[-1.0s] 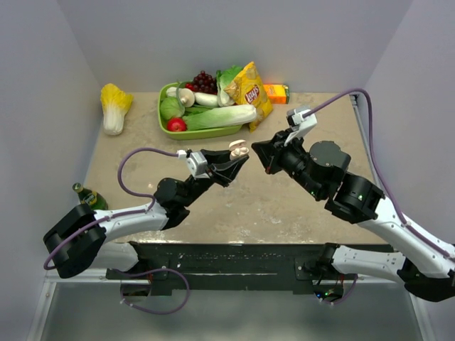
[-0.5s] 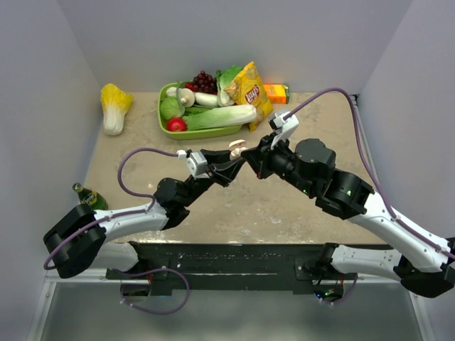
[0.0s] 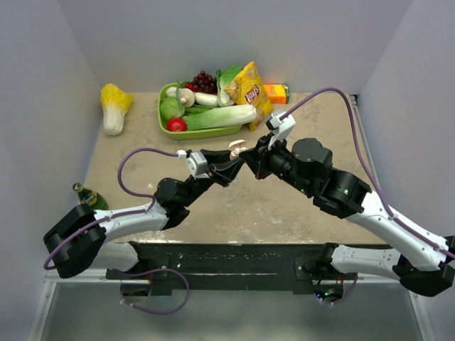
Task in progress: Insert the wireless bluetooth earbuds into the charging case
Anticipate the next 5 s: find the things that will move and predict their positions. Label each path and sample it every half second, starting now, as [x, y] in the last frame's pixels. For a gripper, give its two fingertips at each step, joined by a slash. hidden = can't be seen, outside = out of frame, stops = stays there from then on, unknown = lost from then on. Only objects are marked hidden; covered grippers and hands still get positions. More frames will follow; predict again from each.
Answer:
beige earbud charging case: [239, 150] [239, 150] [239, 150] [238, 149] [238, 150] [238, 150] [237, 150] [236, 149] [235, 149] [235, 151] [238, 162]
robot's left gripper: [243, 149]/[248, 155] [243, 149]/[248, 155] [243, 149]/[248, 155] [243, 149]/[248, 155] [243, 149]/[248, 155] [242, 149]/[247, 155] [241, 150]/[246, 156] [240, 149]/[245, 155] [239, 148]/[244, 155] [239, 149]/[244, 155] [242, 166]/[246, 173]
robot's right gripper: [241, 152]/[241, 152] [239, 153]/[239, 153] [236, 155]/[260, 142] [230, 155]/[255, 142] [229, 153]/[255, 141] [231, 152]/[258, 141] [232, 152]/[259, 141] [234, 152]/[261, 141] [238, 151]/[265, 140] [248, 150]/[275, 141] [247, 142]/[247, 142]

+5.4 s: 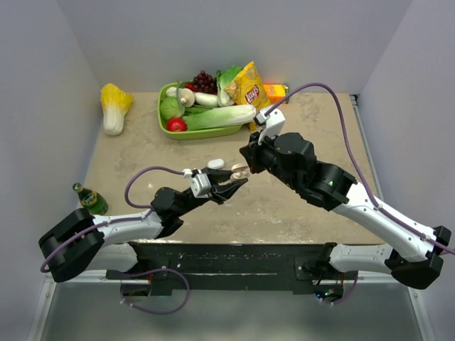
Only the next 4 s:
robot's left gripper: [244, 171]/[247, 178] [243, 171]/[247, 178] [242, 169]/[246, 176] [248, 170]/[253, 173] [244, 182]/[248, 184] [243, 179]/[248, 181] [238, 178]/[246, 178] [221, 178]/[233, 176] [197, 173]/[211, 170]
robot's right gripper: [241, 148]/[241, 148] [237, 159]/[237, 159] [242, 162]/[242, 162] [257, 162]/[266, 159] [265, 168]/[276, 165] [263, 173]/[274, 170] [264, 174]/[276, 170] stops

